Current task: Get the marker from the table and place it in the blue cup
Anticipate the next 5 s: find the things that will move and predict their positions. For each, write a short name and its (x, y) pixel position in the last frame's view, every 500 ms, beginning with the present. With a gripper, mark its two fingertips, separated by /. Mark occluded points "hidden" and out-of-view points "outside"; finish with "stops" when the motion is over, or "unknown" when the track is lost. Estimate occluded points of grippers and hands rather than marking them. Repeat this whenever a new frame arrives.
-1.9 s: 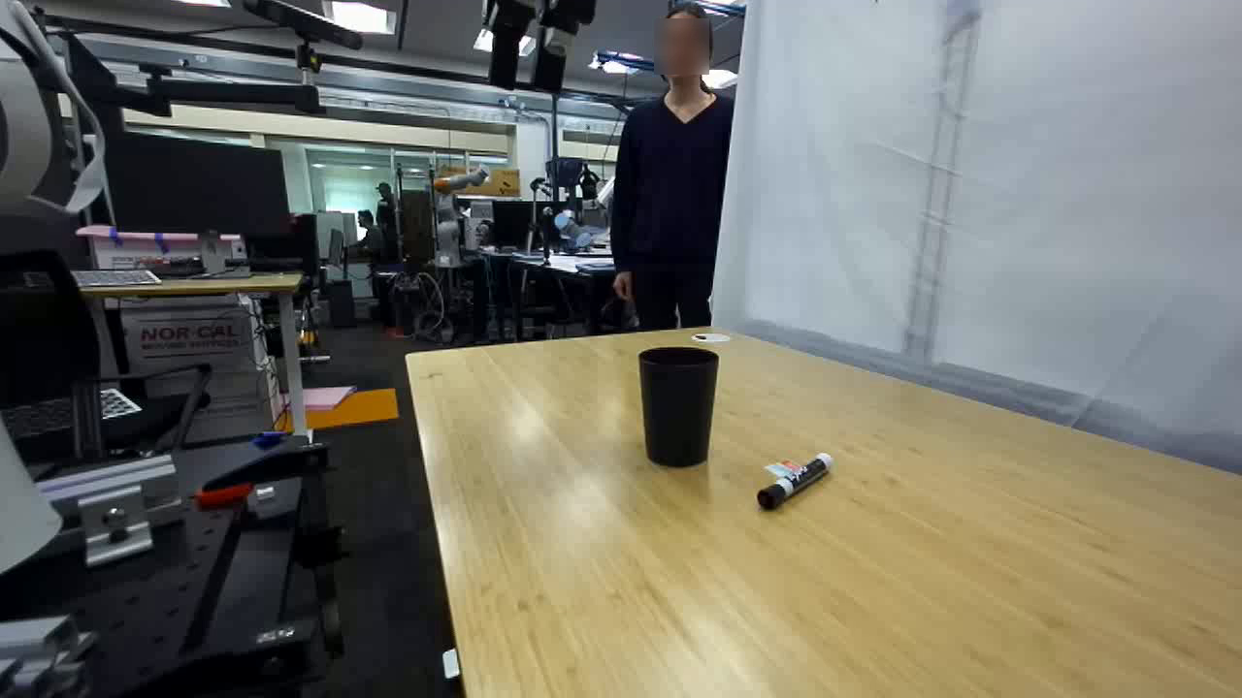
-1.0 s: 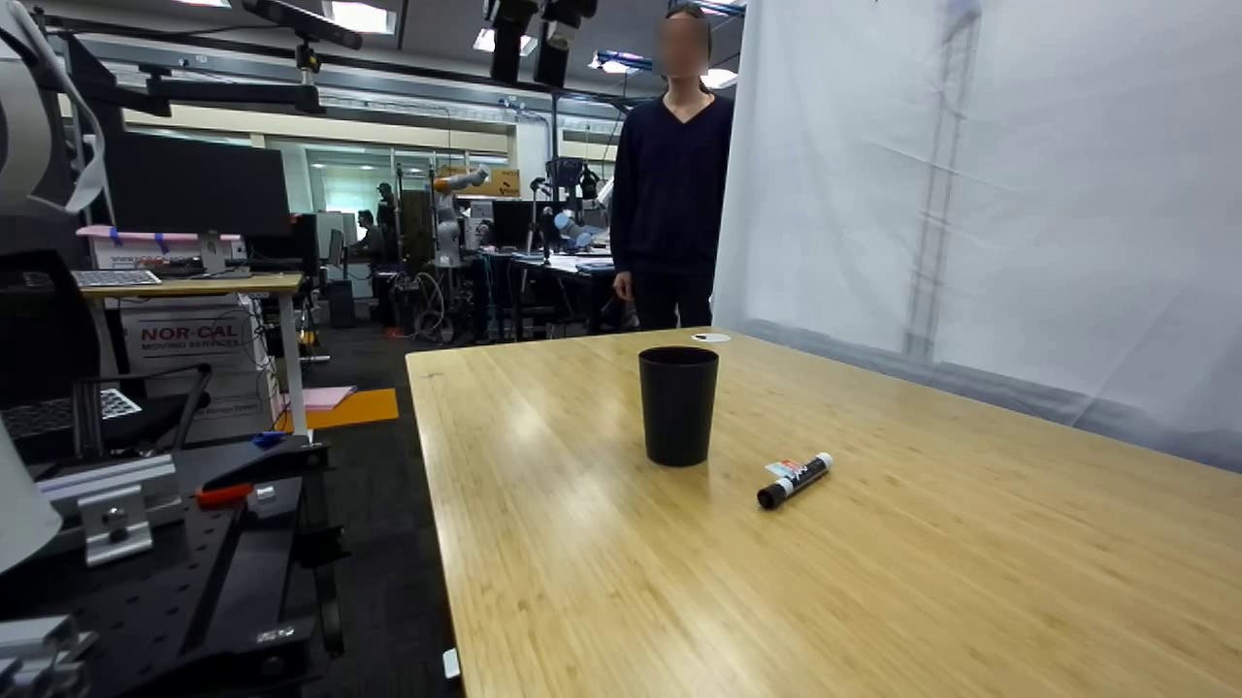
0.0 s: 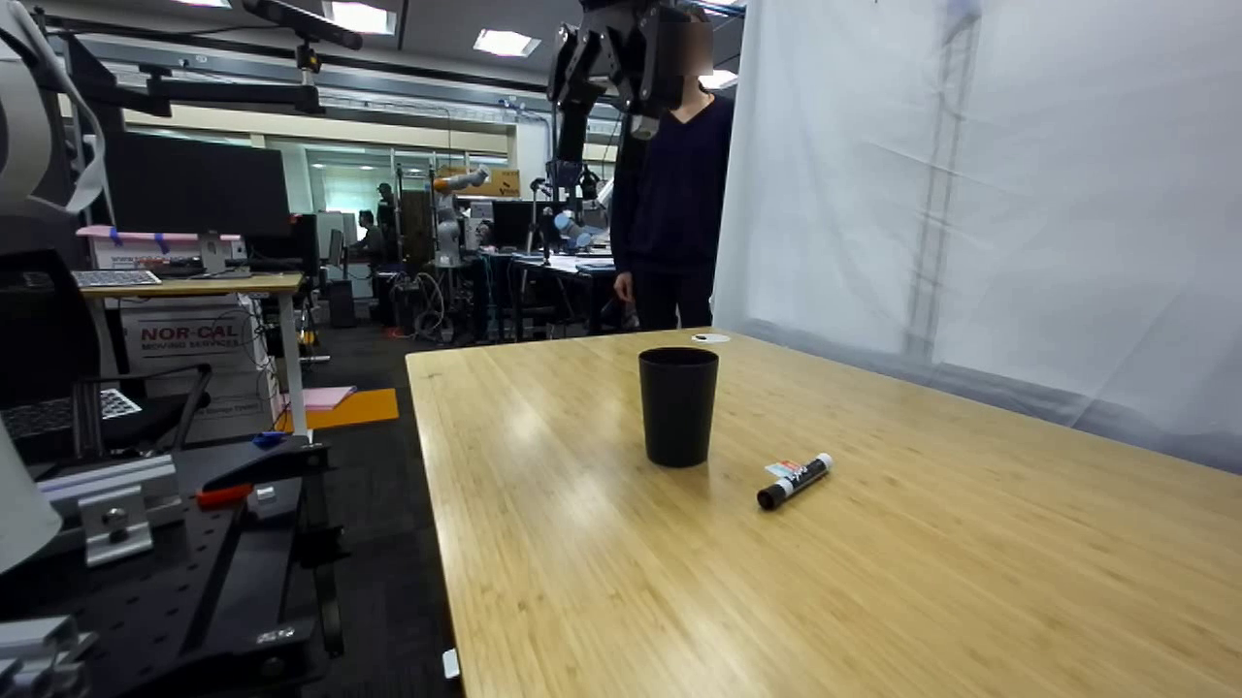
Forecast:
gripper: (628, 171)/(570, 161) (667, 258)/(604, 237) (709, 335)/(640, 308) (796, 353)/(721, 330) (814, 359)/(739, 337) (805, 372)/(732, 348) (813, 409)/(738, 381) (809, 451)/(733, 417) (803, 480)/(727, 443) (798, 497)/(722, 462) (779, 500)/(733, 479)

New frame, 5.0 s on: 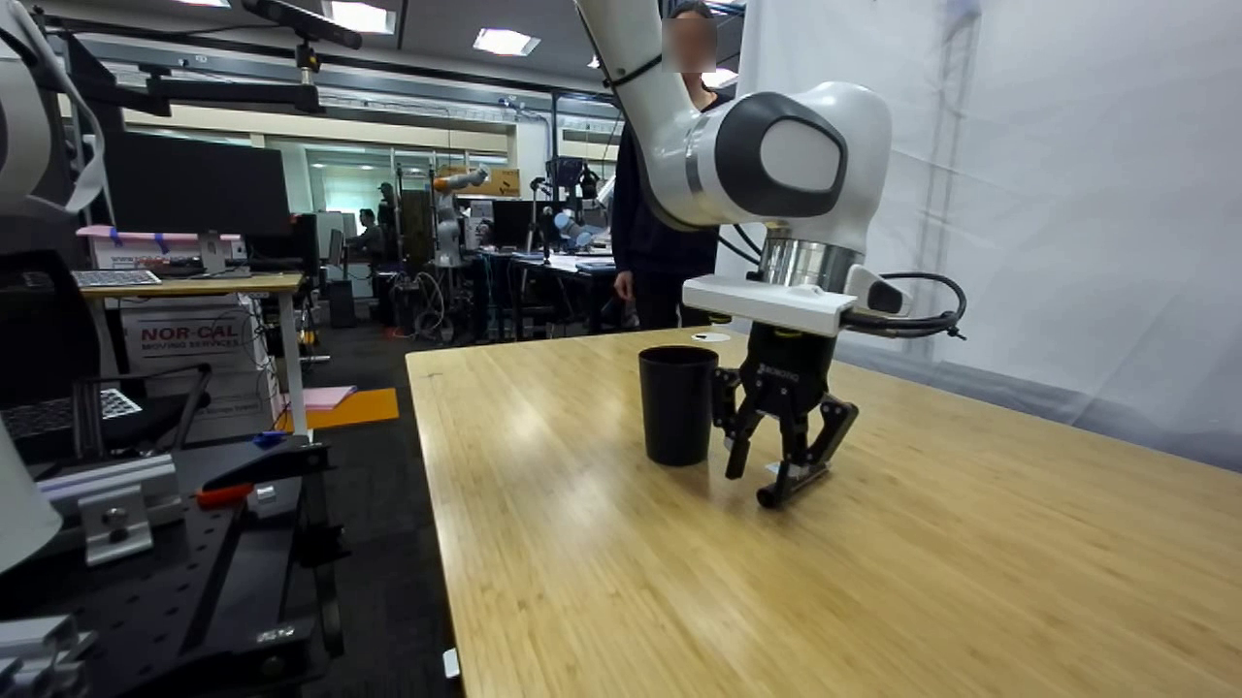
black and white marker: (794, 481) (789, 478) (803, 452) (834, 380) (837, 340) (802, 294) (754, 262) (703, 271) (688, 262) (677, 269) (670, 279)
gripper: (779, 500)/(733, 479) (769, 493)/(754, 486) (786, 478)/(769, 472) (827, 394)/(809, 391) (833, 350)/(815, 349) (794, 306)/(778, 306) (737, 252)/(720, 255) (682, 259)/(667, 265) (664, 232)/(649, 239) (660, 239)/(645, 245) (656, 241)/(640, 246)

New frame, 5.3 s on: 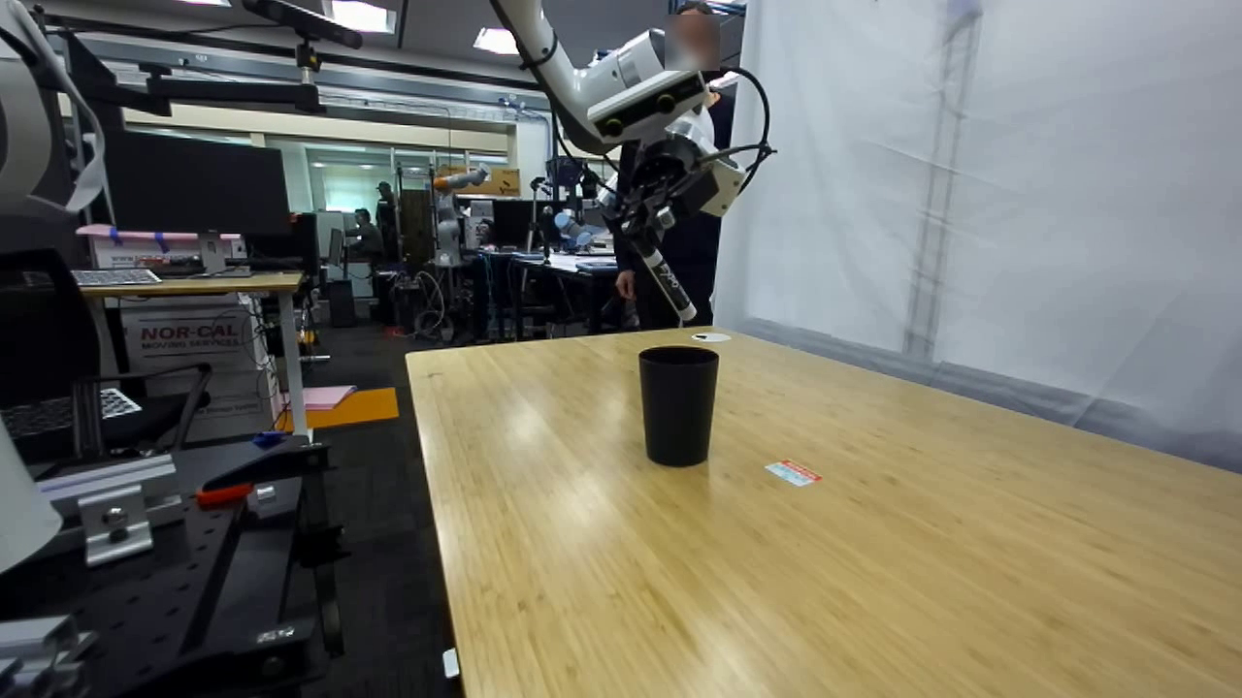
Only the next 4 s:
gripper: (651, 241)/(636, 246) (647, 265)/(631, 269) (651, 272)/(630, 277) (677, 264)/(611, 277) (722, 244)/(643, 264) (802, 269)/(723, 279) (884, 337)/(797, 331) (897, 401)/(808, 380) (895, 406)/(807, 379)

